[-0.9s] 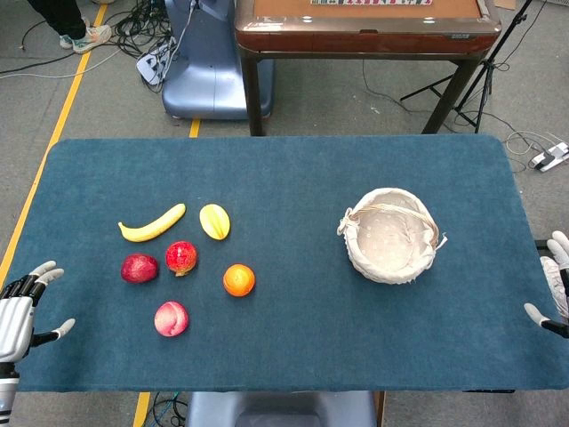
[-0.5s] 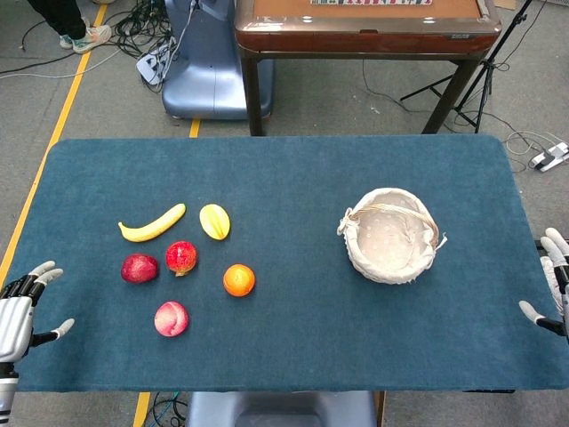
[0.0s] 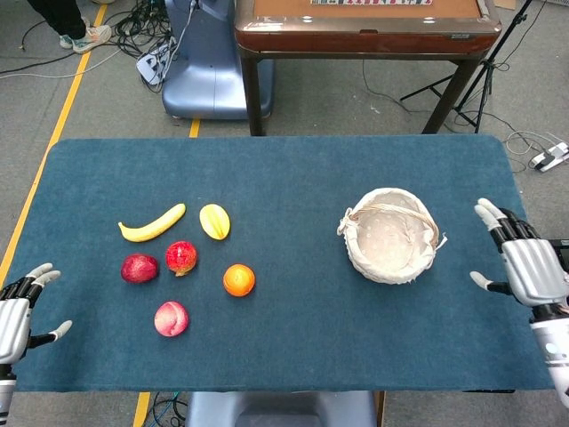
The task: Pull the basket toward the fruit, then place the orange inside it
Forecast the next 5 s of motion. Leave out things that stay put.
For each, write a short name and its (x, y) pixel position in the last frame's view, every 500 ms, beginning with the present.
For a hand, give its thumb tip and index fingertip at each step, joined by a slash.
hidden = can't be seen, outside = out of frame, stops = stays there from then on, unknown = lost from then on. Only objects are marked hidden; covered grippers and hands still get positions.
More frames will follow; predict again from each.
cloth-lined wicker basket: (391, 236) (391, 236) (389, 237) (366, 233) (328, 224) (288, 213) (276, 213) stops
left robot hand: (70, 323)/(60, 273) (62, 326)/(51, 277) (61, 326)/(49, 277) (57, 327)/(44, 277) (55, 328)/(41, 278) (54, 329)/(40, 279) (53, 329)/(39, 279) (62, 326)/(50, 276) (100, 318)/(100, 268) (163, 314)/(183, 270) (204, 312)/(233, 275)
right robot hand: (472, 273)/(477, 207) (407, 244)/(403, 186) (388, 233)/(396, 223) (363, 221)/(368, 218) (325, 209)/(328, 210) (280, 200)/(282, 190) (267, 203)/(268, 163) (289, 207)/(288, 144) (357, 209)/(361, 142) (441, 223)/(459, 155) (484, 234)/(515, 166)

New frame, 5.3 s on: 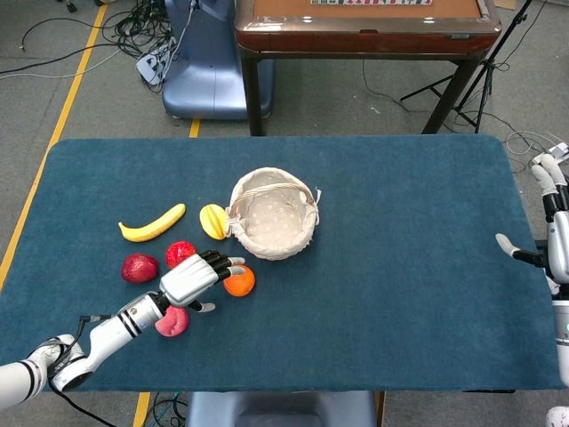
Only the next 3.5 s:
orange: (238, 280) (238, 280) (237, 283) (230, 274) (220, 257) (250, 246) (261, 213) (281, 215)
left robot hand: (213, 307)/(244, 270) (221, 305)/(251, 270) (226, 301)/(250, 269) (223, 290)/(241, 257) (215, 276)/(229, 238) (244, 264)/(260, 228) (242, 251)/(257, 206) (188, 260)/(201, 212)
right robot hand: (497, 236)/(533, 168) (517, 237)/(556, 169) (530, 238)/(567, 172) (529, 239)/(567, 174) (522, 239)/(567, 175) (521, 241)/(567, 177) (524, 242)/(567, 178) (525, 249)/(567, 183)

